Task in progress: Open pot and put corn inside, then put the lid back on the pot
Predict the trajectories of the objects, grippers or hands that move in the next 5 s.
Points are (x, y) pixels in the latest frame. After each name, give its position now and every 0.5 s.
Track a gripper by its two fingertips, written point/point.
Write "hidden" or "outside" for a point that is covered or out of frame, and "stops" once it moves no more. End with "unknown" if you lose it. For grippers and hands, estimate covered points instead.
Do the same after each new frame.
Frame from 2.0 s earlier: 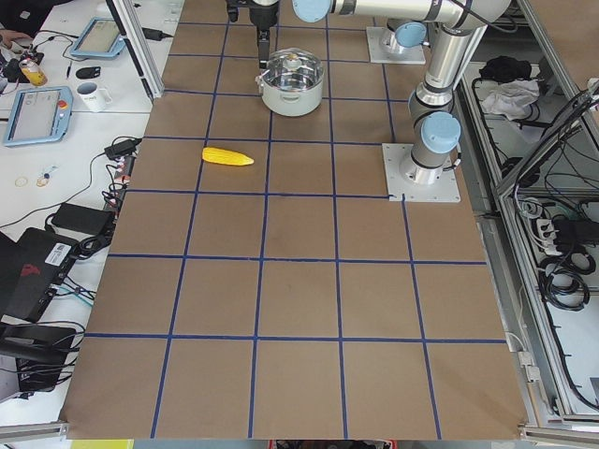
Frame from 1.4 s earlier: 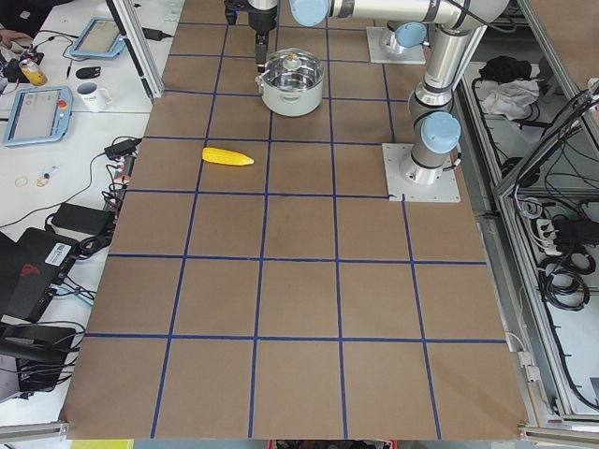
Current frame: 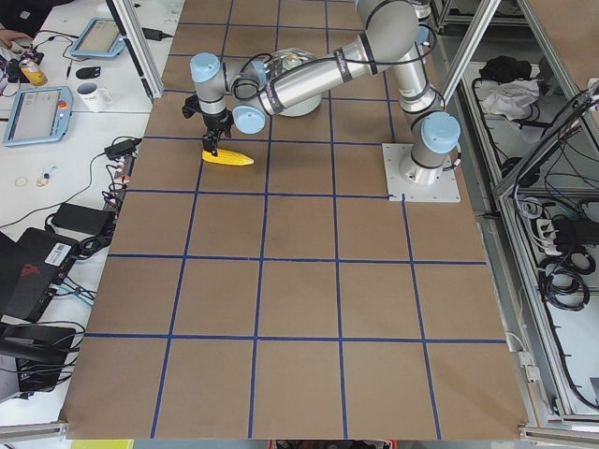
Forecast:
yellow corn cob: (227, 157) (227, 157) (227, 158) (226, 158) (227, 157) (227, 155) (237, 124) (253, 85) (268, 78) (283, 70) (292, 67)
glass pot lid: (292, 68) (292, 68) (292, 68) (292, 67) (290, 64) (289, 62) (287, 51) hidden hidden hidden hidden
left gripper: (214, 156)/(208, 150) (215, 162)/(207, 155) (215, 167)/(207, 159) (214, 170)/(207, 160) (217, 166)/(209, 157) (219, 162)/(211, 154) (231, 131)/(225, 123) (247, 91)/(244, 83) (261, 83)/(259, 75) (276, 75)/(273, 68) (281, 71)/(279, 63)
right gripper: outside outside (281, 64)/(283, 56) (284, 66)/(286, 59) (284, 62)/(285, 56) (283, 58)/(284, 52) (283, 48)/(284, 42) outside outside outside outside

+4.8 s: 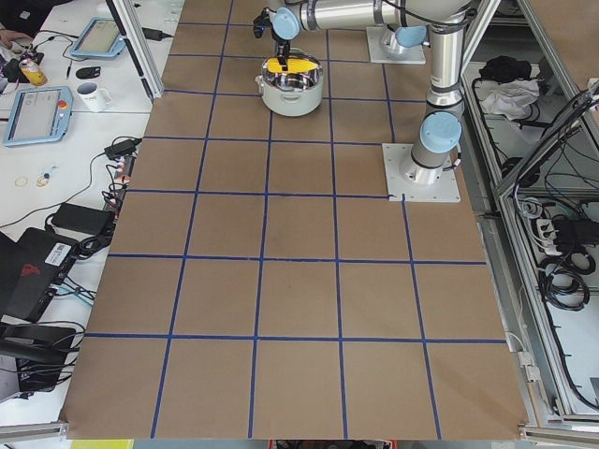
yellow corn cob: (292, 65) (292, 71) (291, 76) stops
left gripper: (285, 70)/(283, 63) (275, 72)/(273, 64) (265, 74)/(263, 66) (256, 76)/(254, 68) (250, 78)/(249, 70) (247, 80)/(247, 72) (254, 79)/(254, 71) (261, 78)/(261, 70) stops

